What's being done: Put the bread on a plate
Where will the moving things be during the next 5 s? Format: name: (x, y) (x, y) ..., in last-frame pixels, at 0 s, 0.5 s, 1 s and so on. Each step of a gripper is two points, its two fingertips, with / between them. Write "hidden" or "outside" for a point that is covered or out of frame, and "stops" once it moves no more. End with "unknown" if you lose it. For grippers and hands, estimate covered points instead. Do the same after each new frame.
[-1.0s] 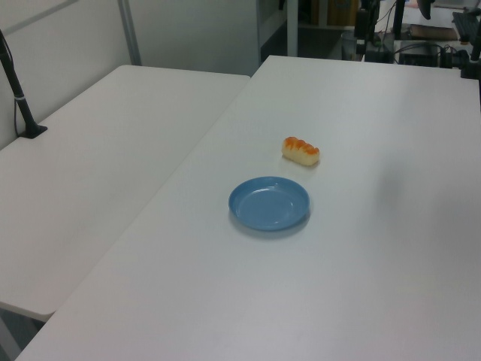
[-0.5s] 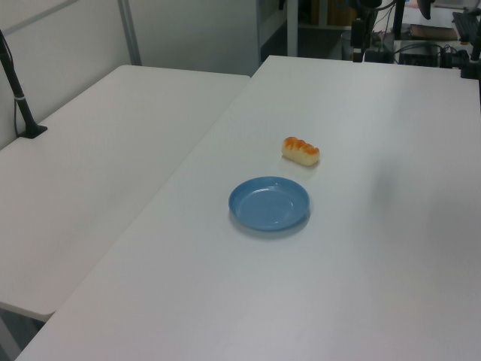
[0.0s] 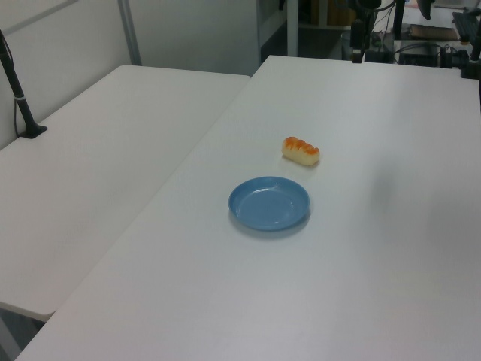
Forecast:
bread roll: (301, 151) (301, 151) (301, 151) (301, 151) (301, 151) (301, 151) (300, 152) (286, 148) (273, 174) (267, 203) (266, 206)
gripper: (364, 49)/(357, 63) (363, 49)/(356, 63) (354, 51)/(347, 63) (336, 65)/(325, 77) (318, 106)/(302, 118) (318, 133)/(301, 147) (309, 149)/(294, 161) (293, 144)/(285, 150) (274, 171)/(266, 179) (273, 198)/(262, 210) (274, 174)/(255, 192)

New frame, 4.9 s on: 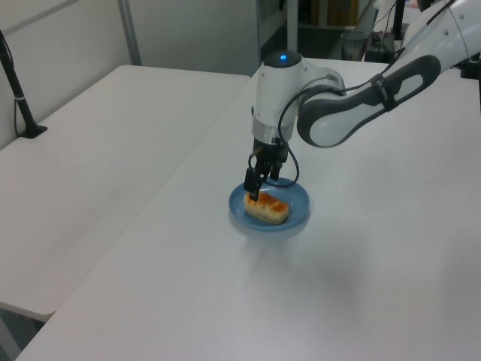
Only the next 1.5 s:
gripper: (273, 179)/(254, 198) (314, 103)/(294, 120) (339, 73)/(326, 90) (342, 68)/(330, 84)

